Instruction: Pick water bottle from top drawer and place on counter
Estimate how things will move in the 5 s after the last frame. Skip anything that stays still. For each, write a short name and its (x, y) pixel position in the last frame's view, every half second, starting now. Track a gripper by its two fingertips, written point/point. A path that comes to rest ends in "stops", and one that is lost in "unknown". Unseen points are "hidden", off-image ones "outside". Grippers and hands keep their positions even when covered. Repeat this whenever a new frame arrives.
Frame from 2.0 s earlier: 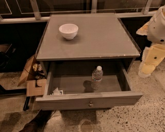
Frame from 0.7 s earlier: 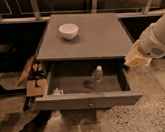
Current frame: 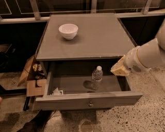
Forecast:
robot gripper with yellow fingers: (112, 71)/(112, 69) (106, 72)/(107, 70) (108, 75)/(108, 72) (108, 79)/(110, 74) (108, 84)/(113, 75) (106, 88)/(116, 73) (103, 92)/(120, 68) (98, 89)/(115, 67) (93, 87)/(110, 67) (90, 84)/(105, 66) (88, 81)/(101, 68)

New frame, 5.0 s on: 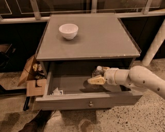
clear plastic water bottle: (97, 78) (97, 78) (98, 76) (99, 71) (99, 65) (99, 59) (100, 51) (98, 40) (96, 28) (96, 30) (96, 32)
robot gripper with yellow fingers: (88, 81)/(101, 68) (90, 78)/(98, 69) (91, 75)/(99, 67) (92, 71)/(100, 62) (91, 64)/(100, 55) (91, 57)/(99, 48) (92, 49)/(100, 41) (90, 38)/(97, 30) (88, 27)/(95, 19) (88, 28)/(95, 20) (88, 29)/(95, 22)

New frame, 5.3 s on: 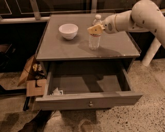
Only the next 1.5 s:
robot gripper with yellow fingers: (88, 30)/(95, 23) (88, 32)/(96, 22) (87, 34)/(97, 22) (87, 35)/(97, 21)

